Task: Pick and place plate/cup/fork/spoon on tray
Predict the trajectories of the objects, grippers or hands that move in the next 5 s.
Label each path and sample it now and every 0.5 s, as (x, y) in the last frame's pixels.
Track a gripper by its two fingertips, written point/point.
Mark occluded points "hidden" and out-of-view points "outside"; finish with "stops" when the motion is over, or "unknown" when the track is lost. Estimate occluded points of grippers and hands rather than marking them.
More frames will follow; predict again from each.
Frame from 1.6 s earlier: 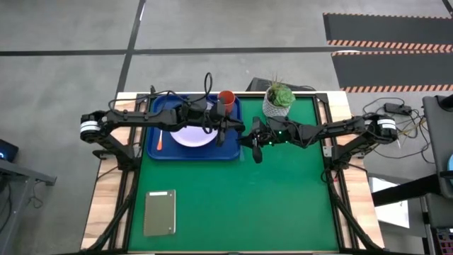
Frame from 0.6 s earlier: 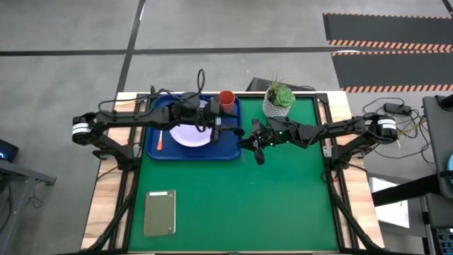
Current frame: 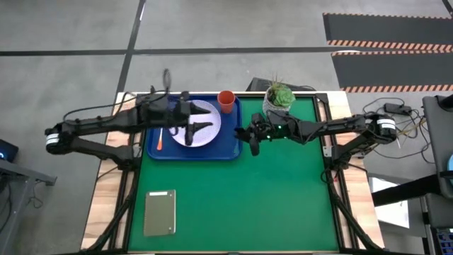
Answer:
spoon with blue handle: (238, 138) (225, 135) (220, 134) (225, 133) (227, 134) (226, 133) (225, 132) (229, 135) stops
robot's left gripper: (211, 112)/(212, 122) (194, 110)/(196, 119) (189, 112)/(190, 120) (186, 111)/(188, 120) (186, 111)/(188, 120) (187, 111)/(189, 120) (188, 112)/(189, 120) (187, 112)/(189, 120) (186, 112)/(188, 120) (193, 114)/(194, 122) (216, 123)/(218, 126)
robot's right gripper: (232, 134)/(232, 134) (211, 127)/(211, 127) (211, 124)/(211, 124) (215, 124)/(215, 123) (216, 123)/(217, 123) (217, 121)/(217, 121) (216, 121)/(216, 121) (220, 122)/(221, 122) (221, 125)/(223, 124) (229, 131)/(229, 131) (246, 129)/(246, 129)

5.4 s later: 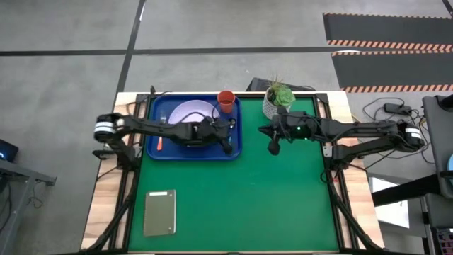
spoon with blue handle: (231, 137) (231, 137) (231, 137) (230, 137) (229, 137) (235, 138) (243, 140) (234, 149) (234, 146) (234, 138) (233, 137)
robot's left gripper: (229, 132)/(230, 133) (232, 131)/(232, 132) (228, 132)/(232, 134) (228, 133)/(233, 136) (229, 135)/(230, 136) (232, 132)/(232, 132) (242, 132)/(242, 132) (235, 150)/(235, 150) (235, 148)/(235, 148) (235, 139)/(235, 139) (235, 137)/(235, 139)
robot's right gripper: (257, 127)/(257, 127) (261, 124)/(261, 124) (262, 125)/(262, 125) (262, 124)/(262, 124) (262, 125)/(262, 125) (262, 125)/(262, 125) (264, 139)/(264, 139) (261, 140)/(261, 140) (243, 142)/(241, 134) (238, 140)/(236, 133) (236, 134)/(236, 134)

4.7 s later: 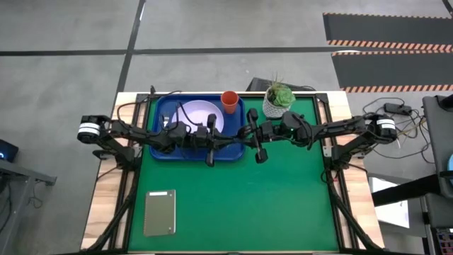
spoon with blue handle: (234, 138) (233, 136) (234, 122) (236, 128) (234, 135) stops
robot's left gripper: (235, 139)/(235, 139) (236, 137)/(236, 141) (216, 124)/(217, 132) (189, 104)/(193, 112) (166, 99)/(172, 106) (159, 99)/(165, 106) (159, 99)/(164, 106) (157, 99)/(163, 106) (156, 99)/(161, 106) (160, 106)/(164, 114) (183, 138)/(181, 147)
robot's right gripper: (237, 136)/(236, 134) (236, 132)/(236, 132) (232, 107)/(232, 107) (232, 118)/(232, 118) (229, 127)/(229, 127) (227, 134)/(228, 134) (226, 132)/(226, 132) (227, 134)/(227, 134) (225, 135)/(228, 135) (228, 123)/(232, 122) (236, 144)/(236, 144)

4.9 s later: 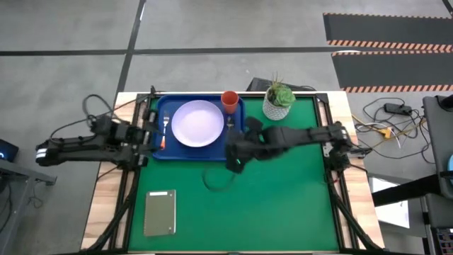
robot's left gripper: (173, 137)/(171, 146) (203, 149)/(201, 153) (189, 162)/(189, 162) (181, 164)/(181, 164) (179, 164)/(179, 164) (179, 164)/(179, 164) (178, 162)/(178, 162) (180, 163)/(180, 163) (184, 165)/(184, 165) (187, 168)/(187, 168) (190, 171)/(190, 171)
robot's right gripper: (235, 140)/(235, 138) (240, 150)/(240, 150) (264, 141)/(264, 141) (283, 143)/(283, 143) (294, 144)/(294, 144) (293, 152)/(293, 152) (294, 161)/(294, 161) stops

